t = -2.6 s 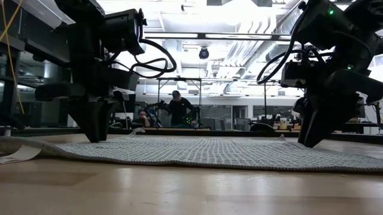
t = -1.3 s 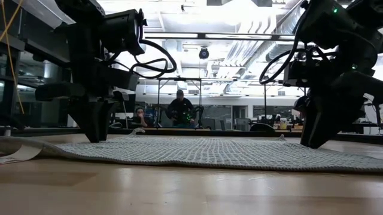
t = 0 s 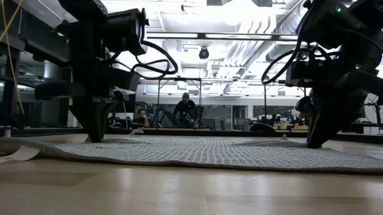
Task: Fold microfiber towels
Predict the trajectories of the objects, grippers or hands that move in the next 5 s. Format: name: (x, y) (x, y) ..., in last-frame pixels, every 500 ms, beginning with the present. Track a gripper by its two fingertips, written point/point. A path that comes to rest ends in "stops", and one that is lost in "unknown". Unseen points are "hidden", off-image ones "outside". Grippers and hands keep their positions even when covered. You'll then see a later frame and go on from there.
grey waffle-weave towel: (199, 149) (198, 143) (198, 134) (200, 121) (202, 108) (201, 92) (196, 85) (195, 82) (190, 89) (199, 129) (202, 141)
robot's left gripper: (93, 145)/(93, 145) (101, 133)/(101, 133) (117, 107)/(117, 107) (120, 84)/(120, 84) (125, 67)/(125, 67) (128, 44)/(128, 44) (109, 38)/(109, 38) (82, 26)/(82, 26) outside (73, 89)/(73, 89) (97, 114)/(97, 114)
robot's right gripper: (313, 151)/(313, 151) (297, 129)/(297, 129) (285, 107)/(285, 107) (277, 80)/(277, 80) (278, 64)/(278, 64) (277, 42)/(277, 42) (284, 31)/(284, 31) (314, 12)/(314, 12) outside (332, 94)/(332, 94) (311, 122)/(311, 122)

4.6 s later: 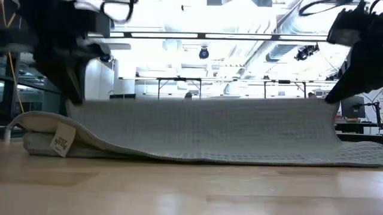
robot's left gripper: (79, 103)/(79, 103) (101, 114)/(101, 114) (104, 113)/(104, 113) (108, 110)/(108, 110) (107, 111)/(107, 111) (104, 114)/(104, 114) (109, 121)/(109, 121) (112, 135)/(111, 136) (114, 133)/(112, 136) (115, 131)/(112, 135) (116, 127)/(114, 130)
robot's right gripper: (328, 102)/(328, 102) (308, 125)/(308, 125) (301, 124)/(301, 124) (296, 117)/(296, 117) (296, 119)/(296, 119) (297, 121)/(297, 121) (293, 125)/(293, 125) (287, 132)/(287, 132) (282, 133)/(284, 132) (281, 135)/(285, 133) (281, 136)/(286, 134)

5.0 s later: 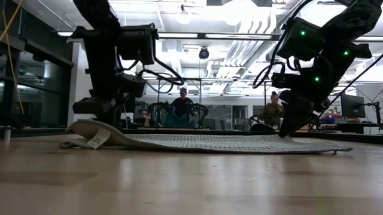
robot's left gripper: (116, 127)/(114, 130) (122, 118)/(120, 120) (122, 117)/(120, 117) (109, 114)/(105, 115) (103, 112)/(98, 113) (103, 112)/(99, 113) (108, 115)/(104, 117) (108, 119)/(105, 123) (121, 126)/(118, 129) (122, 131)/(119, 133) (122, 131)/(119, 133)
robot's right gripper: (281, 136)/(286, 134) (280, 135)/(284, 133) (264, 126)/(267, 127) (273, 119)/(273, 126) (289, 107)/(284, 117) (281, 113)/(279, 120) (286, 132)/(292, 136) (273, 129)/(279, 131) (269, 130)/(274, 131) (276, 136)/(280, 135) (288, 142)/(293, 142)

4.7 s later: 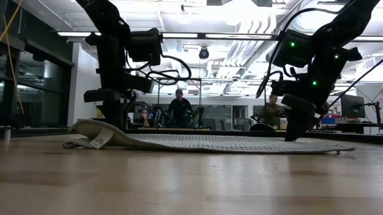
grey waffle-weave towel: (203, 142) (205, 143) (206, 143) (206, 143) (206, 143) (205, 143) (205, 142) (205, 137) (205, 131) (205, 127) (202, 121)
robot's left gripper: (122, 131)/(120, 133) (121, 132)/(118, 133) (122, 132)/(119, 133) (114, 138)/(112, 140) (112, 141)/(110, 141) (108, 141)/(108, 141) (108, 141)/(108, 141) (115, 136)/(115, 136) (126, 116)/(126, 116) (133, 102)/(133, 102) (140, 84)/(140, 84)
robot's right gripper: (288, 141)/(292, 140) (288, 142)/(293, 142) (289, 142)/(293, 143) (289, 142)/(293, 143) (288, 142)/(292, 143) (290, 143)/(293, 144) (292, 144)/(292, 144) (276, 135)/(276, 135) (262, 113)/(263, 113) (263, 91)/(263, 91) (265, 89)/(266, 89)

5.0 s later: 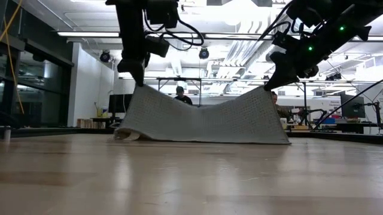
grey waffle-weave towel: (202, 121) (200, 109) (203, 112) (203, 124) (207, 131) (210, 138) (213, 143) (213, 146) stops
robot's left gripper: (140, 84)/(140, 84) (138, 65)/(138, 65) (132, 76)/(132, 76) (80, 115)/(80, 115) (80, 113)/(80, 113) (70, 115)/(70, 115) (62, 129)/(62, 129) (73, 131)/(73, 131) (68, 134)/(62, 130) (63, 134)/(56, 130) (74, 116)/(67, 111)
robot's right gripper: (265, 89)/(266, 89) (265, 77)/(265, 77) (270, 76)/(270, 76) (310, 92)/(310, 92) (342, 106)/(341, 107) (371, 151)/(370, 151) outside (368, 158)/(368, 158) (374, 152)/(370, 154) (374, 136)/(364, 141) (376, 132)/(364, 140)

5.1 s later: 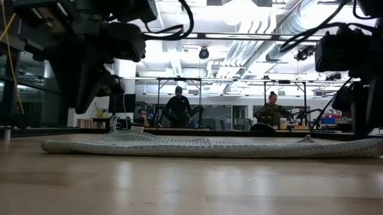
grey waffle-weave towel: (212, 147) (212, 147) (212, 147) (212, 147) (212, 147) (219, 147) (236, 149) (242, 149) (242, 149) (242, 149) (239, 150)
robot's left gripper: (79, 113)/(72, 108) (115, 111)/(111, 108) (138, 110)/(136, 107) (138, 135)/(135, 134) (125, 140)/(121, 139) (117, 152)/(113, 154) (132, 148)/(129, 150) (152, 134)/(151, 135) (174, 90)/(171, 88) (178, 73)/(173, 70) (176, 74)/(171, 71)
robot's right gripper: (372, 128)/(361, 136) (327, 124)/(322, 130) (306, 128)/(305, 130) (301, 133)/(301, 133) (299, 145)/(299, 145) (304, 151)/(304, 151) (330, 150)/(330, 150) (316, 134)/(316, 134) (293, 138)/(293, 138) (334, 146)/(334, 146) (329, 169)/(329, 169)

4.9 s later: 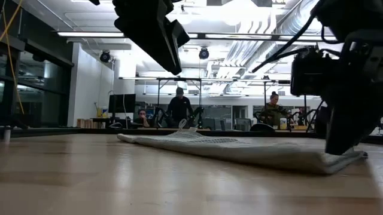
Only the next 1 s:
grey waffle-weave towel: (241, 150) (231, 151) (222, 153)
robot's left gripper: (177, 73)/(172, 70) (173, 73)/(169, 70) (155, 68)/(150, 66)
robot's right gripper: (335, 163)/(335, 163) (281, 161)/(281, 161) (253, 121)/(253, 121)

